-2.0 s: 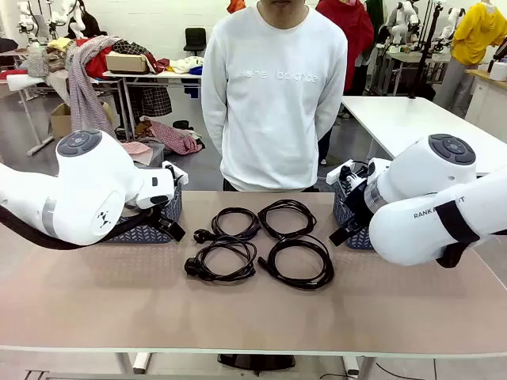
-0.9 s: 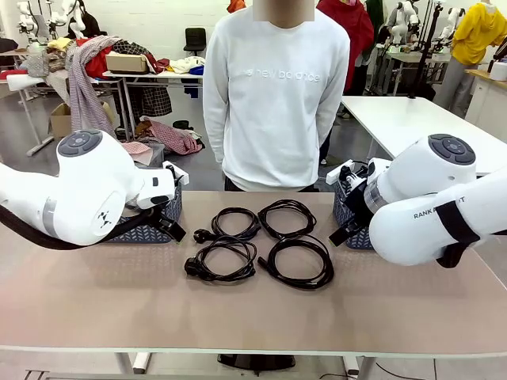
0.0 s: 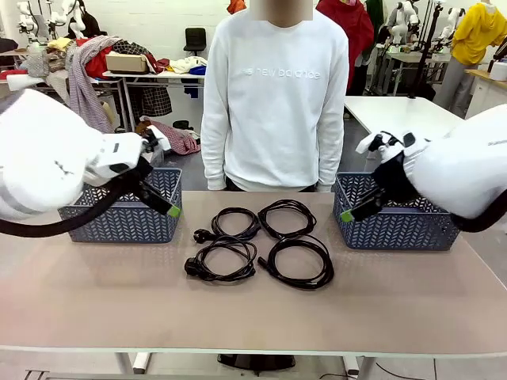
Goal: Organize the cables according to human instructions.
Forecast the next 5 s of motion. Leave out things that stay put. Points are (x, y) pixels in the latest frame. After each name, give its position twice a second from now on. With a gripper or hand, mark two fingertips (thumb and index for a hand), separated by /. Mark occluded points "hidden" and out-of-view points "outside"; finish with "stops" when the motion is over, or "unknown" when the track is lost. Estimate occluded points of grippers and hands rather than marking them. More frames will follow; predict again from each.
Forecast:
hand on the left: outside outside outside (220, 197)/(214, 207) (184, 142)/(182, 153) (157, 164)/(148, 181) (153, 164)/(145, 180) (151, 164)/(143, 180) outside outside outside
robot's left gripper: (176, 214)/(159, 195) (159, 202)/(146, 186) (160, 201)/(147, 186) (159, 200)/(146, 185) (159, 200)/(145, 185) (159, 200)/(146, 185) (159, 200)/(146, 185) (169, 205)/(157, 187) (211, 238)/(209, 212) (215, 269)/(221, 242) (214, 272)/(221, 245)
robot's right gripper: (361, 202)/(343, 218) (378, 194)/(365, 209) (381, 197)/(369, 211) stops

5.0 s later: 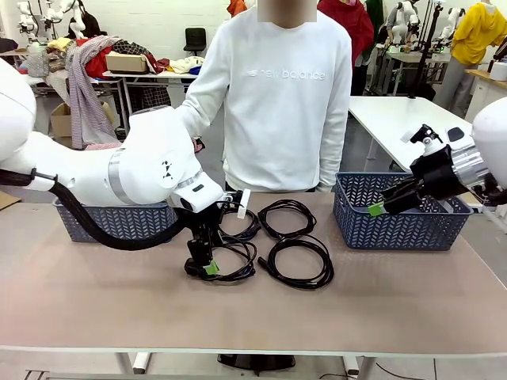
black coiled power cord with plug: (222, 260) (222, 260) (222, 260) (222, 260) (222, 260) (222, 260) (222, 260) (221, 261) (220, 259) (216, 232) (195, 192)
hand on the left: outside outside (156, 164)/(148, 180) (157, 164)/(150, 179) (159, 164)/(151, 178) (160, 164)/(151, 178) (161, 165)/(153, 179) (162, 165)/(155, 180) (163, 165)/(156, 179) (216, 157)/(211, 169) outside
robot's left gripper: (214, 272)/(221, 245) (215, 273)/(222, 246) (218, 286)/(225, 258) (216, 291)/(222, 263) (220, 294)/(225, 266) (223, 293)/(227, 272) (226, 288)/(228, 277) (224, 284)/(225, 282) (223, 281)/(224, 277) (224, 259)/(225, 254) (199, 208)/(200, 203)

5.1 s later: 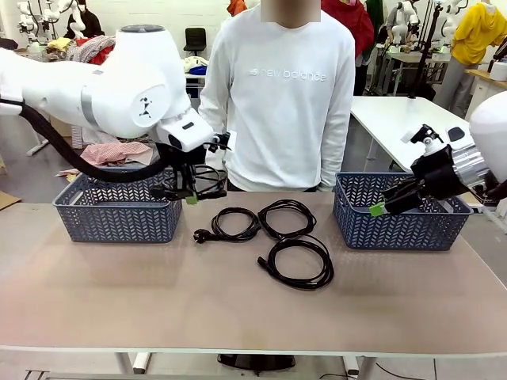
black coiled power cord with plug: (190, 184) (179, 176) (178, 176) (167, 177) (147, 177) (138, 175) (136, 177) (135, 201) (133, 206) (132, 211) (131, 215)
robot's left gripper: (194, 203)/(195, 198) (180, 191)/(181, 187) (183, 192)/(183, 188) (173, 192)/(174, 188) (150, 192)/(151, 189) (140, 189)/(141, 185) (139, 192)/(140, 188) (138, 198)/(141, 185) (134, 200)/(139, 179) stops

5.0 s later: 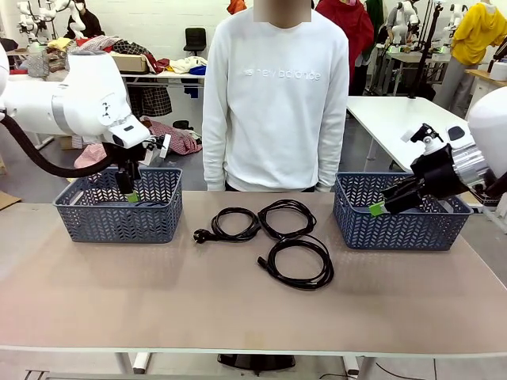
hand on the right: outside outside outside outside outside (317, 192)/(325, 202) (345, 173)/(359, 185) (367, 158)/(385, 172) (365, 161)/(383, 176) (370, 159)/(387, 173) (375, 158)/(392, 172)
robot's left gripper: (133, 201)/(138, 180) (146, 194)/(150, 173) (173, 198)/(174, 177) (182, 220)/(181, 199) (183, 227)/(182, 205) stops
robot's right gripper: (383, 198)/(371, 211) (384, 198)/(372, 211) (384, 198)/(371, 211) (383, 198)/(371, 212) (383, 198)/(371, 212) (383, 198)/(371, 212) (384, 198)/(372, 212) (384, 198)/(372, 212) (384, 198)/(372, 212) (373, 202)/(362, 218) (345, 209)/(334, 229)

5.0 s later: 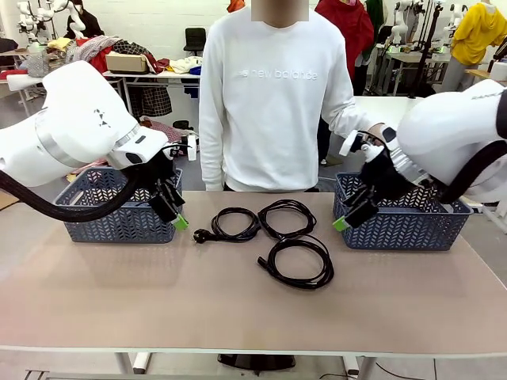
robot's right gripper: (345, 209)/(334, 229) (325, 221)/(317, 242) (324, 223)/(316, 244) (323, 232)/(314, 254) (301, 243)/(291, 266) (294, 255)/(284, 280) (288, 263)/(277, 288) (289, 264)/(277, 288) (291, 268)/(280, 292) stops

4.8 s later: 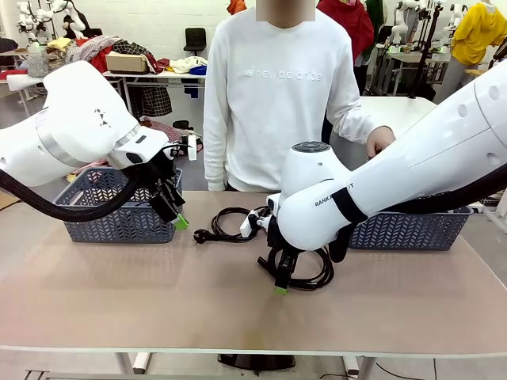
black coiled cable: (298, 264) (298, 264) (298, 264) (288, 263) (288, 258) (305, 219) (330, 204) (345, 195) (345, 196) (361, 192) (382, 182)
robot's right gripper: (291, 269)/(280, 294) (286, 272)/(276, 294) (283, 280)/(278, 291) (281, 285)/(281, 287) (281, 280)/(280, 284) (306, 244)/(306, 248) (345, 223)/(347, 226) (355, 215)/(357, 218) (355, 216)/(356, 219) (370, 212)/(372, 215) (387, 201)/(388, 204)

